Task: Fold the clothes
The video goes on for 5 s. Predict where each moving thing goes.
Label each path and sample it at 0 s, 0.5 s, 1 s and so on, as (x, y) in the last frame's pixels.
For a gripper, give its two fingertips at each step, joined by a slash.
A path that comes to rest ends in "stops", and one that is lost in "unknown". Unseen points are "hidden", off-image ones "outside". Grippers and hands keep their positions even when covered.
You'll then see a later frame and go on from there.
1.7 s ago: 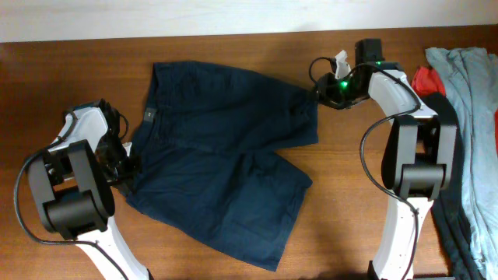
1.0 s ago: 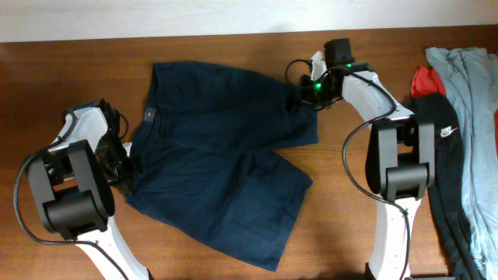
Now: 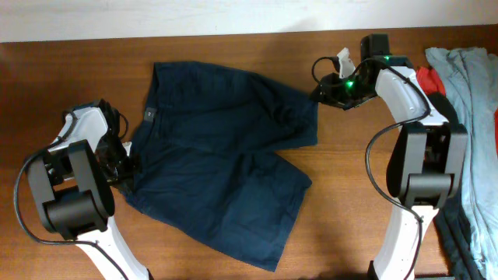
dark navy shorts: (222, 158) (223, 158) (223, 159) (226, 161) (226, 161) (226, 161) (226, 161) (226, 162) (235, 148) (240, 140) (240, 139)
robot's left gripper: (131, 192)/(133, 192) (131, 192)/(133, 192) (131, 192)/(133, 191) (131, 192)/(133, 191) (131, 192)/(133, 191) (131, 192)/(133, 191) (130, 192)/(134, 191) (130, 192)/(134, 190) (137, 162)/(142, 160) (142, 146)/(148, 145) (121, 150)/(132, 148)
robot's right gripper: (310, 97)/(321, 101) (296, 104)/(305, 109) (307, 92)/(307, 92) (316, 61)/(326, 70) (322, 107)/(330, 113) (304, 128)/(314, 130) (322, 150)/(324, 150) (318, 137)/(327, 137) (316, 86)/(324, 88) (324, 84)/(326, 85) (351, 85)/(362, 91)

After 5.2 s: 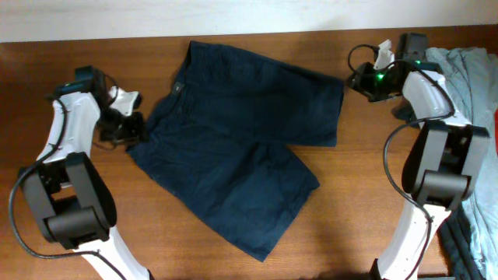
dark navy shorts: (240, 139) (240, 139) (240, 139) (240, 139) (240, 139) (240, 139) (239, 139) (239, 139) (239, 138) (227, 143) (227, 143)
robot's left gripper: (141, 139)/(151, 138) (174, 100)/(183, 103) (187, 111)/(193, 112) (187, 112)/(193, 113) (187, 112)/(193, 113) (187, 112)/(193, 113) (186, 112)/(192, 114) (185, 113)/(192, 114) (182, 115)/(189, 116) (162, 116)/(175, 116) (132, 88)/(150, 89)
robot's right gripper: (344, 82)/(352, 87) (333, 88)/(337, 91) (321, 74)/(330, 83) (328, 79)/(343, 96) (321, 78)/(335, 96) (339, 70)/(341, 72) (365, 64)/(368, 67) (338, 81)/(341, 84) (352, 75)/(360, 80) (344, 84)/(358, 96) (370, 89)/(396, 95)

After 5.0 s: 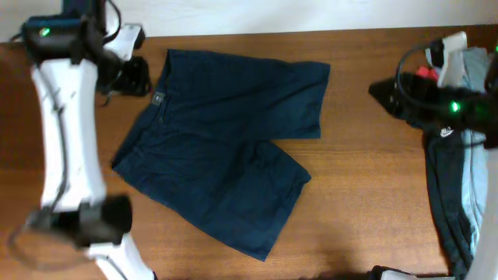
dark navy shorts: (227, 143) (227, 143) (227, 143) (227, 143) (228, 144) (235, 147) (248, 151) stops
robot's left gripper: (132, 88)/(150, 89) (99, 158)/(131, 152) (117, 172)/(142, 164) (112, 178)/(137, 169) (112, 178)/(137, 169) (112, 179)/(137, 169) (114, 178)/(138, 169) (115, 162)/(137, 156) (138, 190)/(161, 179) (158, 192)/(158, 192) (149, 201)/(163, 194)
robot's right gripper: (370, 89)/(396, 95) (323, 163)/(353, 167) (273, 216)/(299, 217) (286, 231)/(286, 231) (269, 216)/(286, 213) (284, 221)/(285, 221) (334, 209)/(340, 211) (328, 178)/(358, 193) (324, 195)/(356, 209) (312, 208)/(344, 219) (309, 229)/(339, 245)

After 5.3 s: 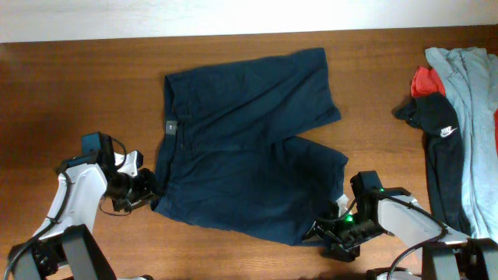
dark navy shorts: (250, 150) (250, 150) (250, 150) (250, 150) (247, 154) (237, 132) (237, 121) (237, 110) (234, 108) stops
robot's left gripper: (148, 201)/(163, 194) (149, 203)/(164, 195) (149, 201)/(164, 194) (158, 198)/(171, 193) (165, 212)/(165, 212) (147, 168)/(148, 168) (150, 130)/(150, 129) (146, 110)/(147, 110) (143, 109)/(146, 107) (146, 136)/(157, 131) (165, 114)/(169, 114)
robot's right gripper: (303, 240)/(321, 255) (305, 232)/(323, 249) (326, 234)/(327, 235) (327, 234)/(327, 235) (336, 218)/(337, 218) (342, 152)/(342, 152) (321, 77)/(321, 77) (309, 68)/(310, 68) (314, 54)/(317, 55) (293, 94)/(299, 98) (284, 94)/(290, 96)

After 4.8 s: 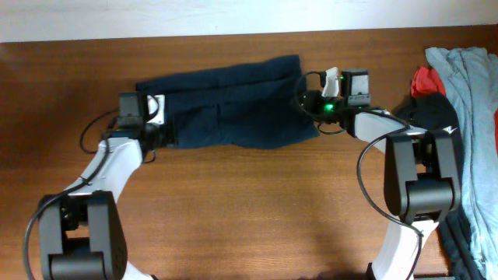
dark navy shorts: (232, 107) (232, 107) (232, 107) (237, 121) (235, 133) (233, 145) (233, 150) stops
robot's left gripper: (167, 130)/(171, 130) (166, 113)/(177, 113) (150, 125)/(164, 124) (162, 143)/(164, 142) (152, 156)/(157, 155) (155, 152)/(167, 151) (155, 151)/(168, 150) (192, 146)/(192, 146) (194, 113)/(194, 113) (171, 131)/(181, 134) (107, 158)/(138, 147)
robot's right gripper: (291, 101)/(298, 105) (285, 94)/(294, 96) (298, 109)/(307, 110) (303, 138)/(303, 138) (326, 145)/(332, 145) (290, 144)/(292, 144) (285, 114)/(289, 114) (294, 142)/(299, 142) (289, 128)/(294, 127) (287, 121)/(292, 120) (298, 113)/(315, 113)

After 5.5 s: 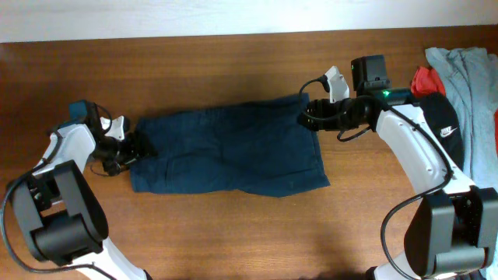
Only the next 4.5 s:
dark navy shorts: (233, 150) (233, 151) (203, 140) (215, 144) (221, 145) (221, 144) (225, 144) (235, 145) stops
robot's left gripper: (134, 164)/(156, 153) (154, 162)/(154, 162) (129, 110)/(130, 110) (210, 121)/(210, 121) (220, 131)/(245, 132) (183, 102)/(183, 102) (187, 130)/(187, 130) (178, 131)/(178, 131) (186, 104)/(186, 104) (196, 128)/(203, 127)
robot's right gripper: (298, 119)/(315, 120) (298, 122)/(316, 122) (298, 123)/(316, 123) (299, 125)/(316, 126) (299, 127)/(316, 128) (253, 124)/(257, 122) (230, 160)/(231, 160) (235, 112)/(238, 111) (242, 112)/(245, 112) (290, 117)/(298, 118)

